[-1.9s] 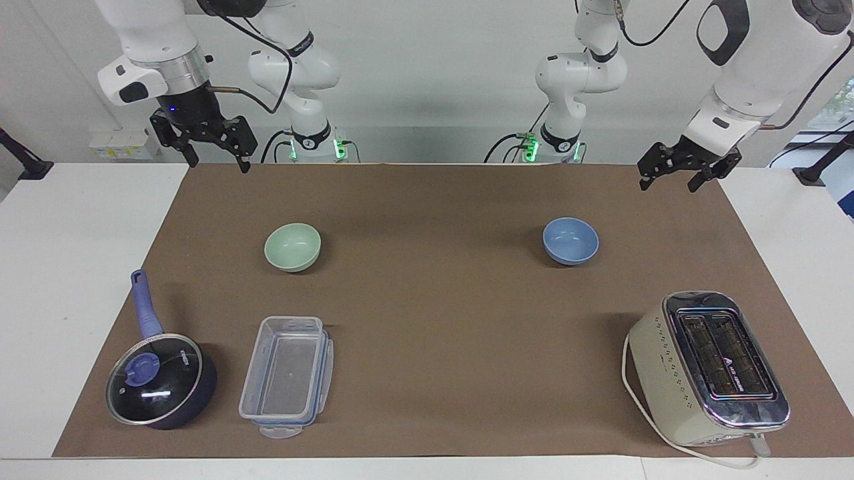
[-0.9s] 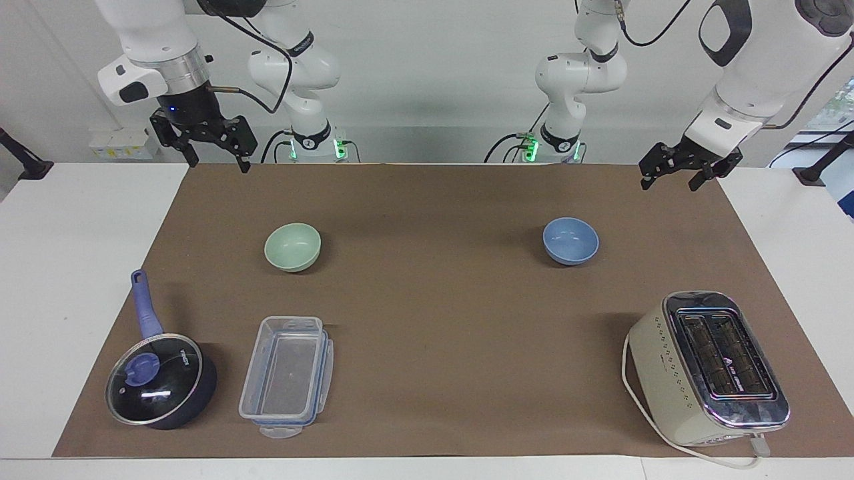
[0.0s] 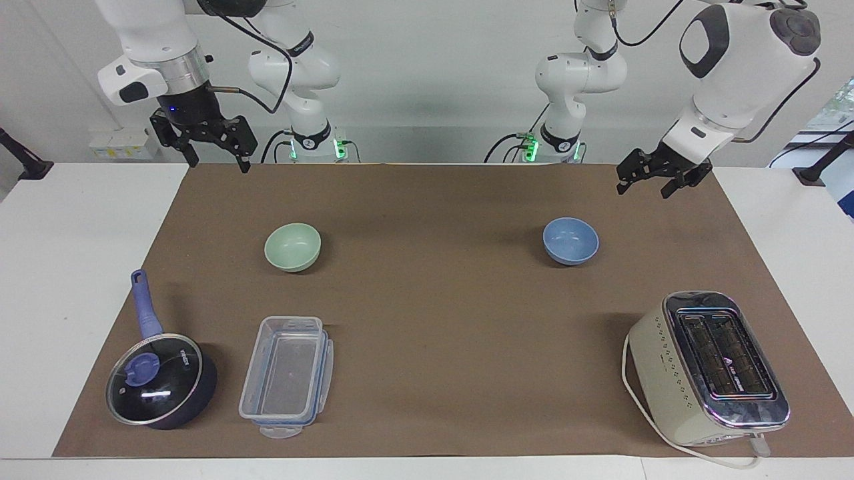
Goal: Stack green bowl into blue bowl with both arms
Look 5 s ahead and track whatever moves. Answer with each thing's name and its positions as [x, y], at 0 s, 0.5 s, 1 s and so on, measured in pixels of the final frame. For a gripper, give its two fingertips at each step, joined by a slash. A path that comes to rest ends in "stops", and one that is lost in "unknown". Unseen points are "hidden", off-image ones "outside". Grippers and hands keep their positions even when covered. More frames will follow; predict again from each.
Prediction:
blue bowl: [571, 241] [571, 241] [571, 241] [571, 241] [568, 242] [564, 243] [545, 243] [495, 233] [460, 231] stops
robot's left gripper: [624, 192]/[665, 194] [579, 207]/[616, 212] [579, 215]/[615, 219] [580, 230]/[614, 231] [580, 248]/[602, 245] [585, 248]/[586, 248] [551, 244]/[553, 243] [491, 233]/[493, 233] [480, 237]/[486, 237] [485, 241]/[518, 238] [557, 236]/[594, 232]

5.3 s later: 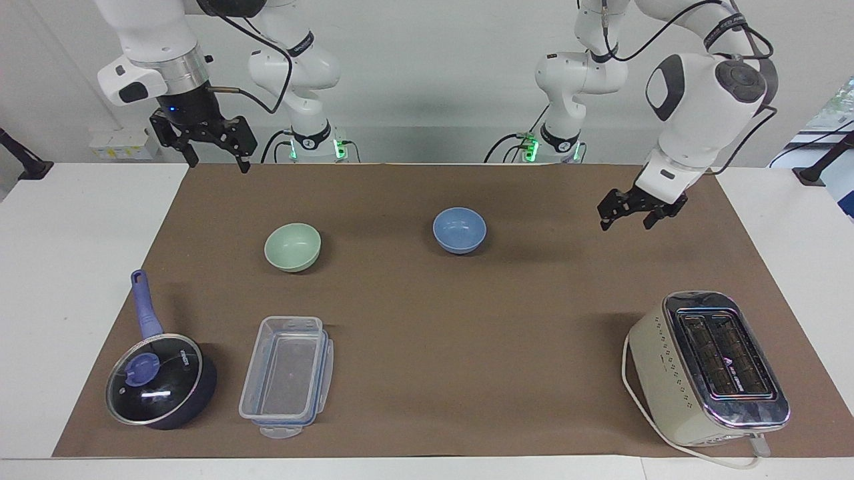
green bowl: [292, 248] [292, 248] [292, 248] [292, 248] [292, 248] [292, 248] [297, 246] [313, 233] [359, 210] [414, 201] [451, 206]
robot's left gripper: [606, 229]/[646, 226] [638, 193]/[685, 191] stops
robot's right gripper: [196, 163]/[245, 169] [194, 175]/[242, 180] [205, 219]/[248, 224] [224, 245]/[262, 248] [244, 252]/[280, 251] [259, 255]/[287, 253] [275, 251]/[277, 251] [277, 240]/[279, 239] [327, 219]/[329, 219] [393, 196]/[395, 195] [424, 209]/[426, 209]

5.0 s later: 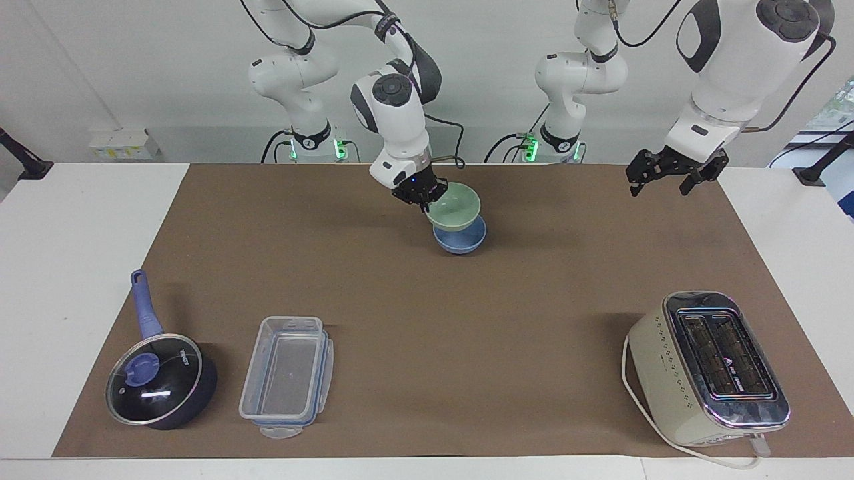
green bowl: [452, 207] [459, 215] [462, 215] [461, 218] [459, 222] stops
robot's right gripper: [425, 210]/[427, 210] [431, 220]/[432, 220] [436, 217]/[438, 217] [435, 219]/[437, 218] [433, 222]/[436, 222] [420, 222]/[446, 221] [349, 205]/[385, 203] [240, 187]/[286, 188] [202, 176]/[252, 180] [187, 166]/[236, 171] [189, 165]/[238, 171]

